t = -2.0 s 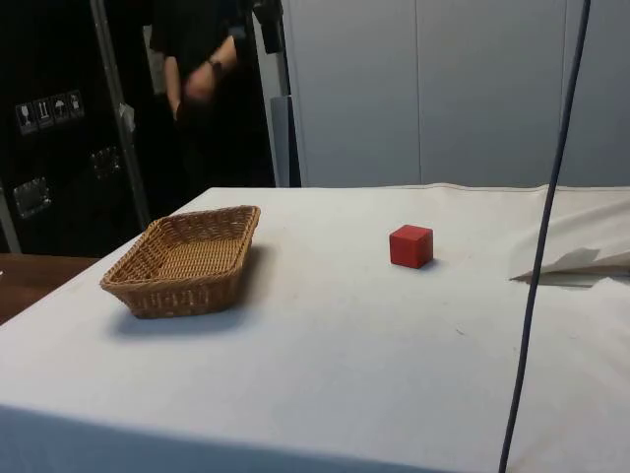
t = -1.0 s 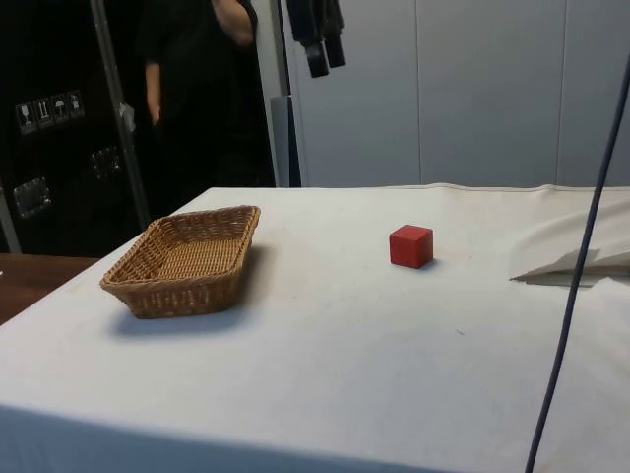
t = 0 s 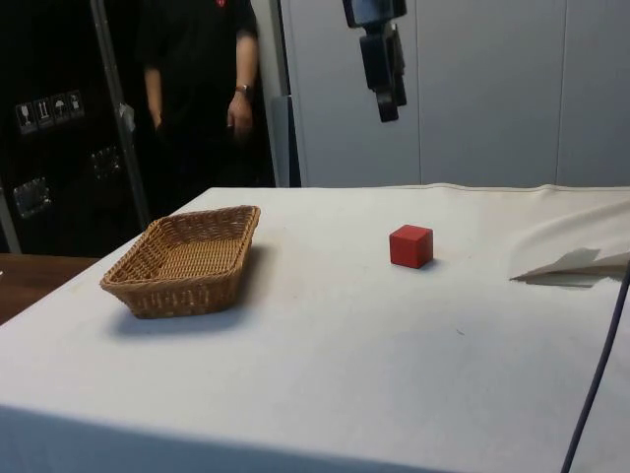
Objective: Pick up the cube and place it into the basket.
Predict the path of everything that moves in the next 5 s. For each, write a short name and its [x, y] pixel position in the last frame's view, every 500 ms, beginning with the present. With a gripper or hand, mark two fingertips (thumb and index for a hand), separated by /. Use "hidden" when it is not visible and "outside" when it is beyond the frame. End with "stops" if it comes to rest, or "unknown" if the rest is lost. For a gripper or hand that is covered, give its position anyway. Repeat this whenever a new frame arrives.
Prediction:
robot gripper: [390, 119]/[399, 103] [394, 146]/[407, 128] [391, 171]/[407, 151] [392, 191]/[412, 170] [397, 208]/[419, 184] [402, 224]/[426, 199] [404, 235]/[429, 212] [401, 234]/[427, 216] [395, 229]/[426, 206] [394, 239]/[429, 217] [390, 249]/[428, 228]
hand on the left: [161, 123]/[159, 132] [162, 123]/[159, 132] [162, 122]/[159, 131] [160, 113]/[156, 124] [156, 100]/[151, 114] outside outside outside outside outside outside

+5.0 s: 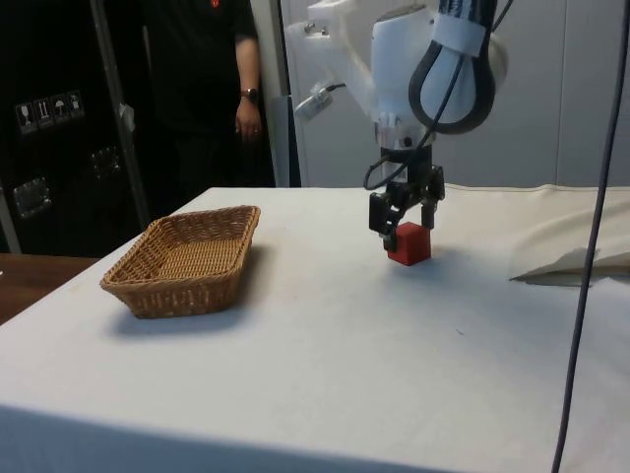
red cube: [408, 243] [410, 238] [396, 223] [365, 195] [330, 172] [297, 159] [266, 154] [239, 156] [212, 169] [198, 194] [196, 217]
robot gripper: [390, 249]/[428, 228] [394, 249]/[419, 230] [379, 234]/[405, 215] [349, 204]/[375, 187] [313, 182]/[341, 165] [280, 170]/[308, 153] [248, 165]/[278, 148] [221, 166]/[250, 149] [194, 180]/[224, 162] [179, 205]/[210, 186] [177, 229]/[208, 209]

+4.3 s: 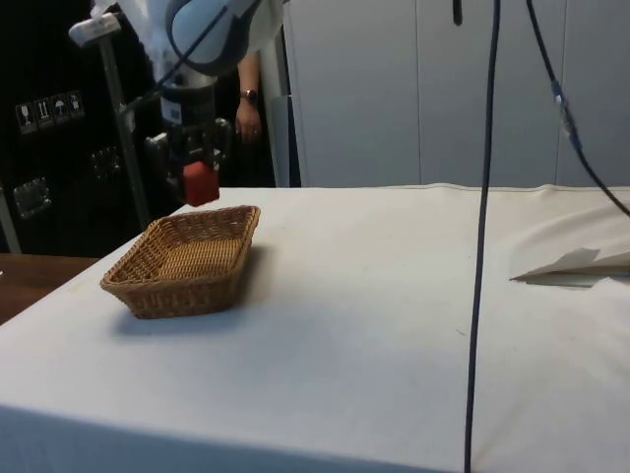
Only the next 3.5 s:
red cube: [199, 184] [197, 208] [195, 231] [193, 254] stops
robot gripper: [180, 195]/[211, 176] [178, 219]/[209, 199] [176, 243]/[207, 222] [174, 267]/[205, 245] [173, 267]/[204, 245] [169, 266]/[208, 245] [162, 255]/[215, 235] [163, 231]/[217, 213]

